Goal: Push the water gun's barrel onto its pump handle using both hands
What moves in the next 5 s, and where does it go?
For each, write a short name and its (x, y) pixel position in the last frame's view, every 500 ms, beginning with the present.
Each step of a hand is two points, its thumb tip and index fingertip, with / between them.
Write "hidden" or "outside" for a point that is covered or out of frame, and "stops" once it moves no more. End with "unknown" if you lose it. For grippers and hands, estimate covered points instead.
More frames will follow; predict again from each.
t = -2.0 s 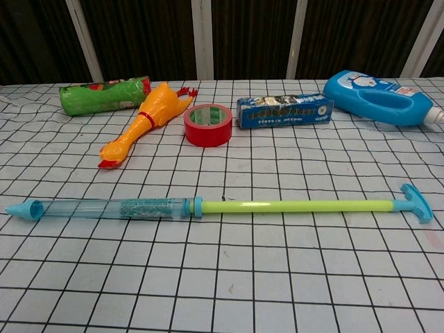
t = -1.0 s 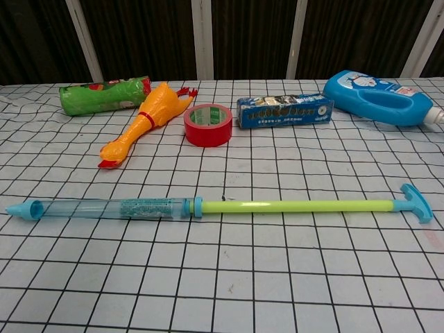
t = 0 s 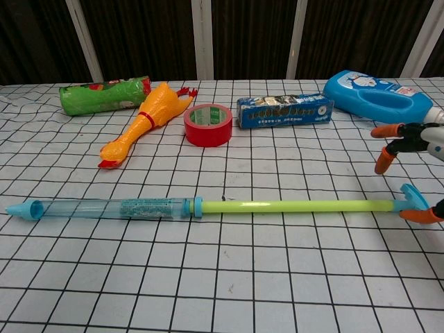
blue and green water gun: (219, 207) (219, 207) (219, 207) (219, 207) (219, 207) (219, 207) (228, 193) (239, 179) (246, 174) (251, 173) (255, 173)
left robot hand: outside outside outside outside outside outside outside outside outside (51, 160)/(74, 125) (73, 172)/(91, 140)
right robot hand: (400, 214)/(379, 173) (390, 212)/(377, 180) (391, 219)/(386, 196) (391, 214)/(388, 194) (390, 213)/(389, 197) (389, 213)/(389, 198) (393, 203)/(392, 189) (401, 189)/(400, 175) (407, 185)/(406, 171) (412, 184)/(410, 171) (416, 183)/(415, 170)

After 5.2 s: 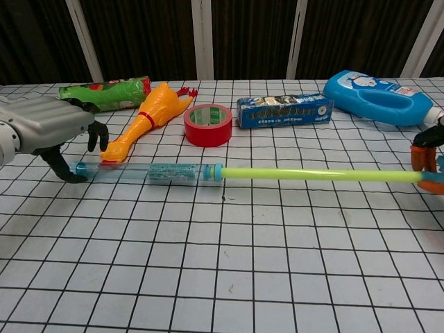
blue and green water gun: (257, 173) (258, 173) (258, 172) (259, 169) (260, 161) (263, 156) (268, 154) (271, 149) (273, 149) (276, 154) (285, 183)
left robot hand: (87, 179)/(103, 150) (106, 183)/(117, 162) (100, 181)/(108, 163) (102, 179)/(105, 163) (105, 171)/(109, 155) (124, 168)/(128, 150) (145, 167)/(148, 149) (159, 164)/(160, 145) (166, 163)/(168, 145) (170, 166)/(174, 143) (160, 175)/(179, 128)
right robot hand: (418, 183)/(418, 171) (419, 182)/(418, 169) (420, 181)/(419, 167) (423, 177)/(422, 163) (422, 167)/(420, 153) (414, 161)/(413, 147) (401, 157)/(401, 142) (388, 153)/(388, 137) (381, 152)/(381, 136) (378, 151)/(373, 133) (392, 148)/(365, 115)

